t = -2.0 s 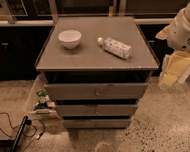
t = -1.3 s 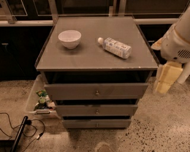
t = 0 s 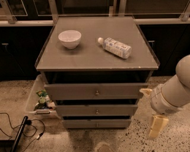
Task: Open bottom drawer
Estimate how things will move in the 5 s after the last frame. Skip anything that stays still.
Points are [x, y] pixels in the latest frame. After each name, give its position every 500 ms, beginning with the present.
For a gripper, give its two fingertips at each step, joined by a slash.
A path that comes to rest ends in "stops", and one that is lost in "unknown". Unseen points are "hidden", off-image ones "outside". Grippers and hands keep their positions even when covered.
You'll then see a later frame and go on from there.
robot gripper: [140, 90]/[151, 138] [138, 92]/[149, 138] [133, 99]/[142, 139] [129, 103]/[136, 140] [127, 106]/[134, 141] [126, 109]/[132, 143] [124, 115]/[130, 146] [122, 119]/[127, 149] [120, 121]/[124, 150] [118, 121]/[121, 149] [116, 120]/[119, 147]

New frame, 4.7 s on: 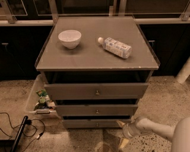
robot gripper: [117, 121]/[120, 148] [116, 119]/[119, 146] [117, 118]/[118, 142] [117, 116]/[118, 139] [118, 116]/[117, 137] [117, 116]/[116, 135] [115, 116]/[114, 129] [114, 120]/[114, 128] [114, 120]/[114, 128] [115, 120]/[114, 129] [115, 120]/[115, 132]

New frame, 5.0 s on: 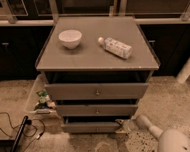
robot gripper: [115, 120]/[115, 132] [120, 127]/[121, 140] [122, 129]/[124, 147] [123, 126]/[126, 151] [120, 120]/[124, 147] [117, 119]/[121, 145] [114, 119]/[118, 142] [113, 122]/[115, 139] [113, 125]/[114, 136] [113, 126]/[113, 135] [113, 126]/[113, 135]

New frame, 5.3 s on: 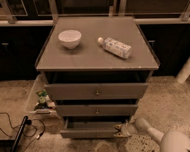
gray bottom drawer: [97, 128] [97, 129] [97, 130] [97, 130] [97, 131] [97, 131] [97, 131] [97, 132] [97, 133] stops
robot gripper: [113, 126]/[113, 135] [114, 126]/[117, 144] [114, 128]/[117, 145] [115, 130]/[117, 143] [115, 132]/[116, 141] [115, 133]/[116, 143] [115, 133]/[117, 145] [116, 133]/[118, 148] [117, 136]/[118, 145] stops

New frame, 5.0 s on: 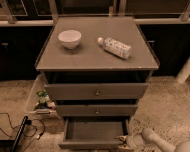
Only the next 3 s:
robot gripper: [117, 137]/[118, 146] [118, 135]/[121, 148] [118, 132]/[124, 151] [119, 130]/[126, 151] [119, 129]/[128, 151] [123, 128]/[134, 151] [127, 129]/[140, 151]

